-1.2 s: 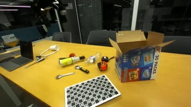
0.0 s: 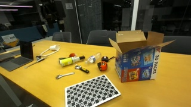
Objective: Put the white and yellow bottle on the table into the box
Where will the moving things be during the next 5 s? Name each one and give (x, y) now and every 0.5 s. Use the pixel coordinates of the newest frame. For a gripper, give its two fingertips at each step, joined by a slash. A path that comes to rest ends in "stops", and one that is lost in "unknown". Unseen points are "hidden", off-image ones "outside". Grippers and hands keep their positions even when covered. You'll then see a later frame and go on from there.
white and yellow spray bottle: (71, 61) (71, 61) (71, 61) (71, 61) (71, 61) (71, 61) (71, 61) (73, 61) (76, 57) (85, 41) (95, 24)
gripper: (63, 29)/(53, 28) (64, 37)/(59, 32) (64, 47)/(62, 41) (59, 55)/(58, 49) (61, 59)/(60, 54) (68, 60)/(66, 55) (70, 63)/(68, 58) (70, 63)/(68, 60) (75, 62)/(73, 59) (82, 46)/(80, 44) (94, 26)/(91, 25)

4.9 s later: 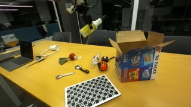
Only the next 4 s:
white and yellow spray bottle: (92, 27) (113, 6) (135, 6) (146, 26) (145, 44) (145, 55) hidden hidden hidden
gripper: (92, 29)/(89, 28) (116, 2)/(111, 4) outside (147, 30)/(139, 30) (145, 43)/(138, 42) (142, 44)/(134, 42) (140, 37)/(132, 36) (127, 12)/(116, 17) (107, 5)/(92, 11)

